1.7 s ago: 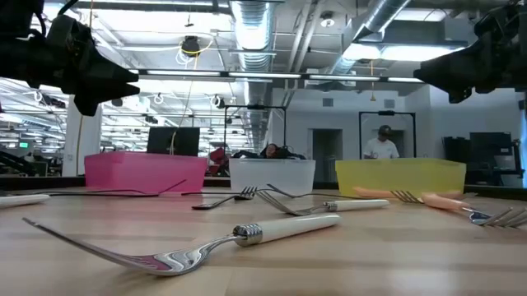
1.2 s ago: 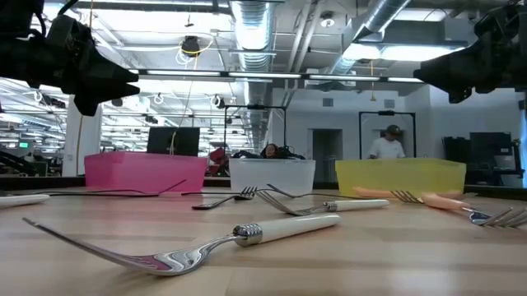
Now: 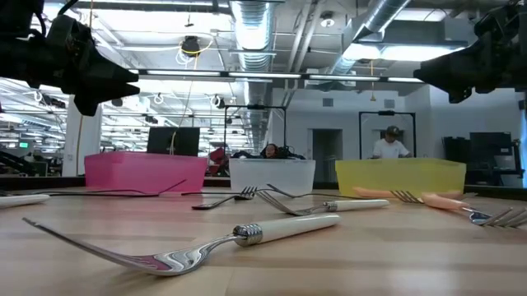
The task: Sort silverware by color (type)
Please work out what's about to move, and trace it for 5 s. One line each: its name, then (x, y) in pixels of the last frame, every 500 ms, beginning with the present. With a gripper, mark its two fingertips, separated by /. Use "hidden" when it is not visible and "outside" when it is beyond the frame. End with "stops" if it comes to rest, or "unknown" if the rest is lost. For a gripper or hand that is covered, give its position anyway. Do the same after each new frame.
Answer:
robot's left gripper: (139, 92)/(138, 82) (139, 92)/(138, 82) (139, 92)/(138, 82) (139, 92)/(138, 82) (139, 92)/(138, 82) (140, 84)/(141, 74) (141, 55)/(139, 40) outside (187, 10)/outside (151, 73)/(147, 53) (109, 134)/(113, 127)
robot's right gripper: (421, 72)/(414, 80) (421, 72)/(414, 80) (421, 72)/(414, 80) (421, 72)/(414, 80) (421, 71)/(415, 80) (425, 17)/(417, 36) outside/(424, 12) outside/(432, 13) (430, 35)/(429, 49) (421, 46)/(421, 58) (413, 61)/(414, 70)

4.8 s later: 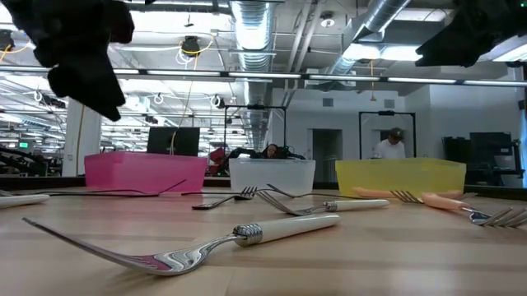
black metal fork: (82, 194) (82, 194) (82, 194) (82, 194) (85, 186) (106, 126) (152, 54) (186, 13) (211, 30) (219, 32) (221, 33)
robot's left gripper: (120, 118)/(125, 105) (94, 156)/(101, 152) (89, 191)/(97, 198) (80, 205)/(81, 206) (94, 189)/(94, 189) (148, 119)/(148, 119) (177, 46)/(177, 46) outside outside outside outside
robot's right gripper: (416, 55)/(416, 65) (410, 68)/(411, 76) (407, 66)/(409, 75) (407, 66)/(409, 75) (406, 66)/(409, 75) (396, 53)/(400, 65) (360, 31)/(361, 46) outside/(303, 22) outside/(254, 6) outside outside

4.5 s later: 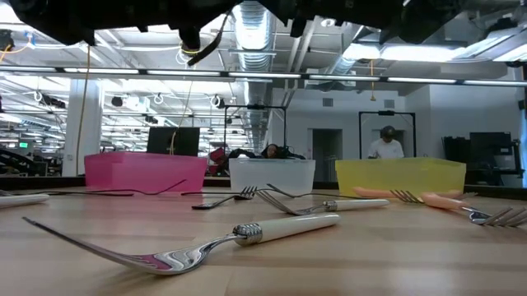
black metal fork: (219, 32) (221, 33) (224, 33) (231, 35) (278, 55) (350, 87) (389, 127) (397, 153) hidden hidden hidden
robot's left gripper: outside outside outside (245, 4)/outside (229, 14)/outside (215, 27)/(216, 7) (214, 33)/(215, 13) stops
robot's right gripper: outside outside outside outside (277, 16)/(277, 17) (343, 77)/(344, 76) (378, 123)/(379, 120) (392, 151)/(391, 148) (401, 166)/(399, 163) (403, 171)/(402, 169) (402, 173)/(399, 168)

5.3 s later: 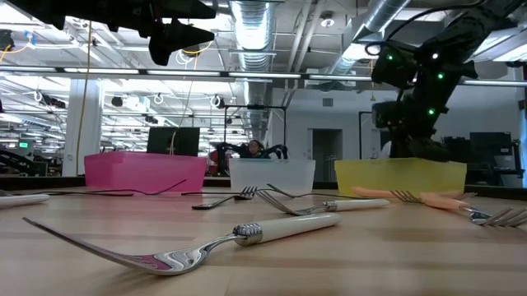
robot's left gripper: (213, 36)/(215, 17) (213, 37)/(215, 18) (212, 40)/(213, 21) (211, 43)/(212, 24) (212, 41)/(211, 20) (210, 47)/(209, 27) stops
robot's right gripper: (395, 169)/(392, 162) (346, 114)/(346, 110) (308, 109)/(308, 109) (302, 166)/(302, 164) (318, 157)/(308, 157) (323, 141)/(304, 141) (340, 193)/(313, 186) (341, 223)/(322, 217) (332, 234)/(328, 232) (315, 183)/(313, 183) (294, 139)/(293, 139)

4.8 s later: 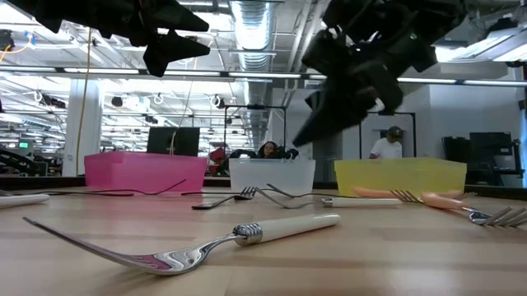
white-handled fork: (331, 202) (331, 202) (331, 202) (331, 202) (328, 189) (321, 155) (296, 118) (282, 95) (284, 101) (283, 141) (269, 150)
robot's left gripper: (209, 50)/(208, 30) (209, 51)/(208, 31) (208, 52)/(208, 32) (208, 54)/(207, 34) (208, 54)/(207, 34) (208, 54)/(207, 35) (208, 54)/(207, 35) (208, 54)/(207, 35) (207, 55)/(207, 36) (206, 59)/(205, 39) (206, 60)/(205, 41)
robot's right gripper: (296, 143)/(296, 143) (331, 163)/(326, 163) (351, 200)/(329, 196) (346, 224)/(335, 218) (340, 213)/(336, 211) (317, 148)/(315, 148) (290, 115)/(290, 116) (278, 93)/(279, 93) (282, 91)/(283, 91) (278, 139)/(279, 139) (267, 149)/(268, 149)

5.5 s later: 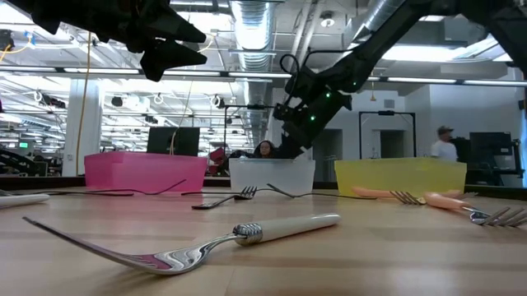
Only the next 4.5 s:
robot's left gripper: (206, 60)/(205, 41) (206, 60)/(205, 41) (206, 60)/(205, 41) (202, 68)/(202, 51) (173, 116)/(177, 106) (182, 143)/(189, 138) (184, 131)/(189, 131) (171, 117)/(174, 116) (159, 136)/(159, 135) (107, 102)/(67, 78)
robot's right gripper: (273, 166)/(274, 167) (274, 170)/(275, 170) (273, 168)/(275, 167) (276, 92)/(276, 94) (319, 21)/(317, 26) (343, 34)/(340, 39) (356, 41)/(352, 47) (375, 48)/(370, 55) (372, 49)/(368, 56) (365, 46)/(362, 53)

